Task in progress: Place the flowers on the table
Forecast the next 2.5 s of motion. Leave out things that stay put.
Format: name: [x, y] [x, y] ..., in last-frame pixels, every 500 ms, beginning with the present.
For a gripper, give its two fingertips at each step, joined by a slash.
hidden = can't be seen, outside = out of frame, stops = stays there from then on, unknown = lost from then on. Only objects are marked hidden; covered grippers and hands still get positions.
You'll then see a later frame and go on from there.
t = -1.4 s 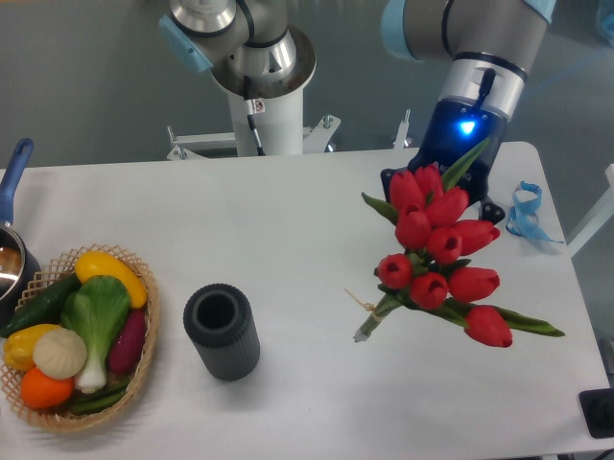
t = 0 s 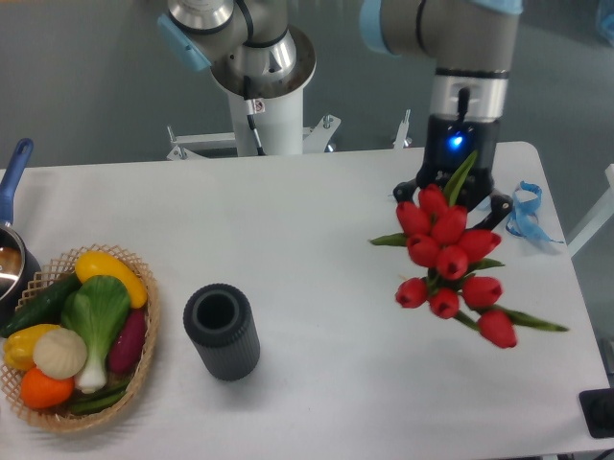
red tulip bouquet: [452, 265] [407, 290] [397, 311] [393, 344] [390, 352] [390, 352]
gripper: [452, 270]/[433, 267] [423, 280]/[408, 275] [416, 287]/[404, 280] [414, 329]/[402, 321] [420, 345]/[379, 317] [448, 324]/[397, 297]

